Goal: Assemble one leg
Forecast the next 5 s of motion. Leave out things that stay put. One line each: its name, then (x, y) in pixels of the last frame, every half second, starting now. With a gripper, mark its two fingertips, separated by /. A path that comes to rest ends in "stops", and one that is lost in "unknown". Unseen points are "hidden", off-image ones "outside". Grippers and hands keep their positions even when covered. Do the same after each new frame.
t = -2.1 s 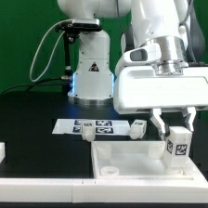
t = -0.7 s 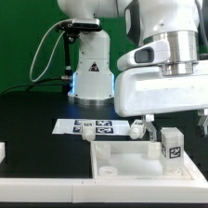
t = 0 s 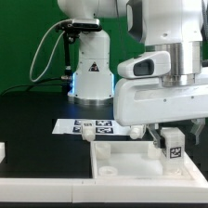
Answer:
gripper: (162, 148)/(190, 144) (166, 147)/(184, 147) (167, 147)/(180, 148) (170, 146)/(180, 148) (162, 143)/(198, 144) (161, 144)/(201, 142) (170, 147)/(194, 145) (167, 148)/(184, 149) (167, 146)/(177, 150) (167, 140)/(191, 146) (161, 142)/(200, 144)

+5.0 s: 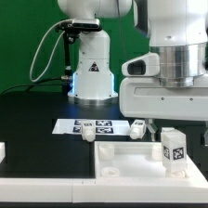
gripper: (161, 142)/(200, 144) (162, 147)/(193, 144) (169, 146)/(186, 145) (175, 145)/(190, 148) (179, 145)/(189, 150) (163, 143)/(199, 148) (160, 145)/(199, 144) (170, 145)/(188, 145) (169, 144)/(185, 147) (170, 144)/(181, 149) (161, 144)/(198, 149)

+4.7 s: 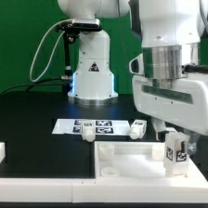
gripper: (166, 143)/(186, 151) (160, 144)/(199, 148) (161, 146)/(197, 142) (170, 145)/(188, 144) (169, 144)/(185, 146) (173, 142)/(182, 147) (164, 142)/(198, 150) (160, 145)/(199, 147) (166, 150)/(190, 149) (170, 149)/(187, 151) (173, 148)/(183, 153)

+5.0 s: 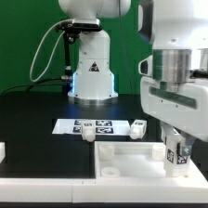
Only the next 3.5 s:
gripper: (173, 148)/(183, 153) (170, 147)/(182, 155) (160, 149)/(194, 156) (165, 149)/(205, 149) (171, 150)/(189, 151) (172, 148)/(184, 152) (177, 147)/(183, 153) (178, 148)/(177, 154)

